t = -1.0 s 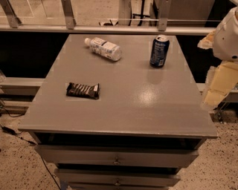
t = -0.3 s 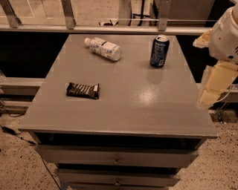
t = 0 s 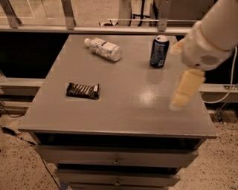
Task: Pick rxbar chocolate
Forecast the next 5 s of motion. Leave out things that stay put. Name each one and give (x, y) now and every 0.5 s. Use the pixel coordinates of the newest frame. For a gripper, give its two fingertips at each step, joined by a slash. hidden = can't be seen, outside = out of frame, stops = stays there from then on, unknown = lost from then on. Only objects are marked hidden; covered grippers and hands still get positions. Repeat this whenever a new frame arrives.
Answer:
black rxbar chocolate bar: (83, 91) (83, 91) (83, 91) (83, 91) (83, 91) (83, 91) (83, 91) (83, 91) (82, 91) (85, 88) (94, 78)
robot gripper: (175, 108)/(171, 50) (152, 106)/(151, 54) (144, 104)/(145, 54) (121, 100)/(128, 56) (106, 99)/(116, 59) (97, 101)/(109, 64) (91, 103)/(103, 69) (89, 100)/(96, 80) (89, 98)/(92, 87) (90, 93)/(92, 85) (96, 77)/(95, 73)

